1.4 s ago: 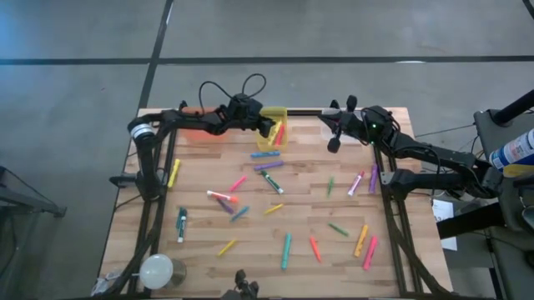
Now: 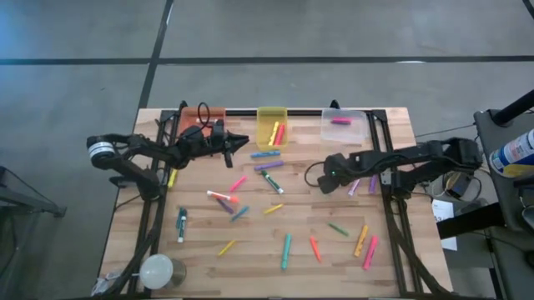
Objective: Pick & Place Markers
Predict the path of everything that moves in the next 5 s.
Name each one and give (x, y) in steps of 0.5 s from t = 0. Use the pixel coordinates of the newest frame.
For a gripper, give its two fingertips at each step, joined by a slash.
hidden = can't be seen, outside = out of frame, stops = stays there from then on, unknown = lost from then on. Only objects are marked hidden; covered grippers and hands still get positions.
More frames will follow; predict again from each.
robot's right gripper: (329, 184)/(334, 182) (322, 170)/(322, 169) (329, 121)/(329, 121) (318, 161)/(320, 158) (322, 180)/(324, 176) (320, 180)/(320, 179) (324, 170)/(325, 169) (342, 131)/(343, 130) (346, 125)/(347, 125) (344, 124)/(348, 123) (335, 125)/(336, 125)

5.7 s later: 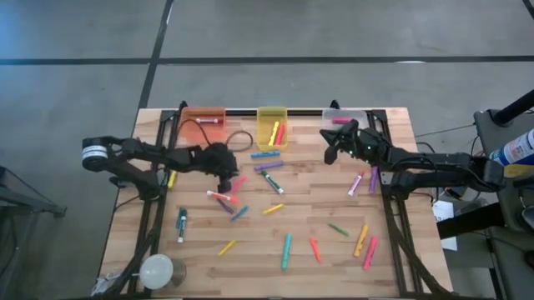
white marker with orange cap: (222, 196) (220, 201) (218, 206) (215, 211) (211, 214) (207, 217) (204, 218) hidden hidden hidden (209, 129)
purple crayon: (224, 205) (222, 208) (220, 212) (217, 215) (212, 219) (207, 223) (204, 225) stops
robot's left gripper: (238, 172)/(238, 175) (234, 193)/(233, 198) (232, 202)/(231, 207) (226, 210)/(224, 216) (220, 218)/(217, 223) (215, 219)/(212, 224) (216, 218)/(213, 222) (228, 184)/(227, 187) (212, 111)/(214, 114) (212, 106)/(215, 108) (211, 111)/(214, 114)

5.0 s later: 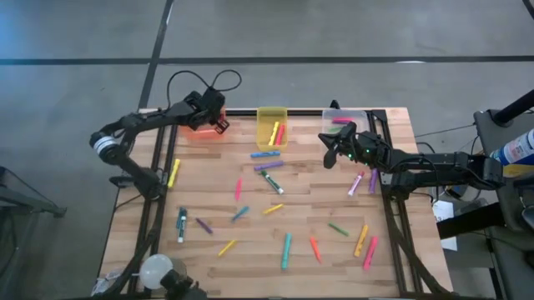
purple crayon: (204, 225) (204, 225) (204, 225) hidden hidden hidden hidden (255, 152) (254, 152) (254, 152) (259, 147)
robot's left gripper: (211, 111)/(214, 114) (228, 149)/(228, 150) (214, 197)/(214, 201) (204, 221)/(202, 227) (203, 221)/(201, 227) (213, 218)/(212, 220) (253, 183)/(253, 184) (254, 153)/(255, 154) stops
robot's right gripper: (318, 136)/(318, 135) (318, 136)/(318, 136) (318, 136)/(318, 136) (317, 137)/(318, 137) (317, 137)/(318, 137) (319, 139)/(319, 138) (305, 149)/(305, 148) (270, 157)/(271, 149) (256, 158)/(257, 149) (249, 153)/(250, 146) (250, 148)/(251, 146)

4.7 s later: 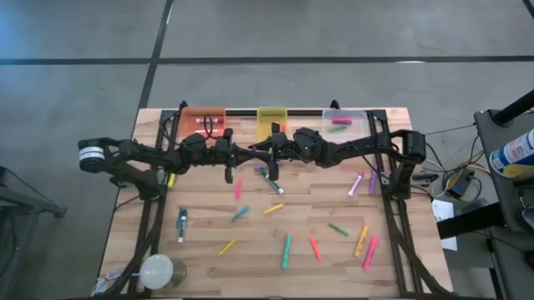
purple crayon: (254, 152) (263, 144) hidden hidden hidden (335, 122) (335, 122) (335, 122) (335, 122) hidden hidden
purple marker: (269, 165) (269, 165) (269, 165) (269, 165) (269, 165) (269, 165) (272, 160) (274, 155) (275, 145) (273, 128) (271, 112)
robot's left gripper: (254, 153)/(254, 154) (250, 149)/(250, 153) (246, 145)/(247, 149) (246, 146)/(247, 150) (246, 145)/(247, 149) (244, 146)/(245, 150) (244, 145)/(245, 149) (244, 145)/(244, 149) (242, 139)/(243, 143) stops
robot's right gripper: (248, 151)/(248, 148) (260, 140)/(260, 138) (318, 112)/(320, 111) (333, 118)/(335, 116) (320, 128)/(322, 126) (285, 158)/(286, 154) (277, 164)/(278, 157) (278, 165)/(279, 162) (284, 144)/(286, 141) (285, 121)/(288, 119) (278, 124)/(281, 122)

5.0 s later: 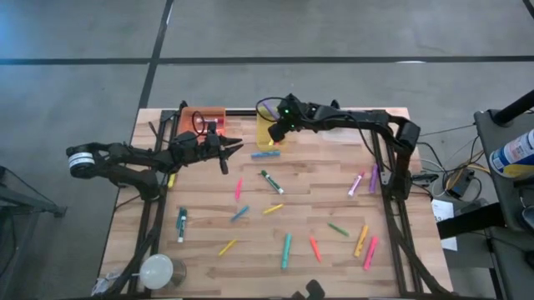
purple marker: (271, 112) (267, 119) (263, 126) stops
robot's right gripper: (278, 124)/(281, 122) (273, 130)/(277, 127) (271, 132)/(275, 128) (275, 139)/(276, 138) (293, 172)/(293, 172) (327, 207)/(327, 207) (337, 226)/(341, 222) (337, 230)/(341, 225) (335, 228)/(338, 224) (320, 193)/(321, 192) (334, 128)/(336, 127)

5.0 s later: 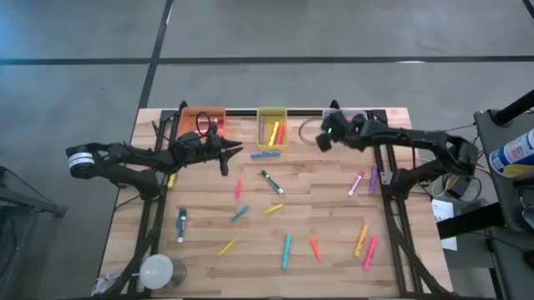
yellow marker: (174, 173) (174, 173) (174, 173) (174, 173) (174, 173) (174, 173) (173, 174) (172, 174) (172, 178) (172, 183) (172, 188)
orange plastic bin: (203, 123) (203, 123) (203, 123) (203, 123) (203, 123) (203, 123) (203, 123) (203, 123) (204, 126) (205, 130) (207, 133)
white marker with magenta cap: (209, 121) (209, 121) (209, 121) (209, 121) (209, 121) (209, 121) (209, 121) (209, 121) (212, 123) (214, 126) (217, 129)
robot's left gripper: (242, 143)/(243, 147) (242, 141)/(243, 144) (243, 139)/(243, 140) (243, 151)/(243, 151) (198, 168)/(198, 168) (185, 156)/(188, 159) (178, 156)/(181, 158) (175, 160)/(178, 162) (175, 163)/(178, 166) (171, 161)/(173, 164) (170, 175)/(173, 178)
robot's right gripper: (334, 128)/(336, 127) (331, 116)/(333, 115) (330, 124)/(333, 122) (323, 131)/(325, 129) (314, 140)/(314, 140) stops

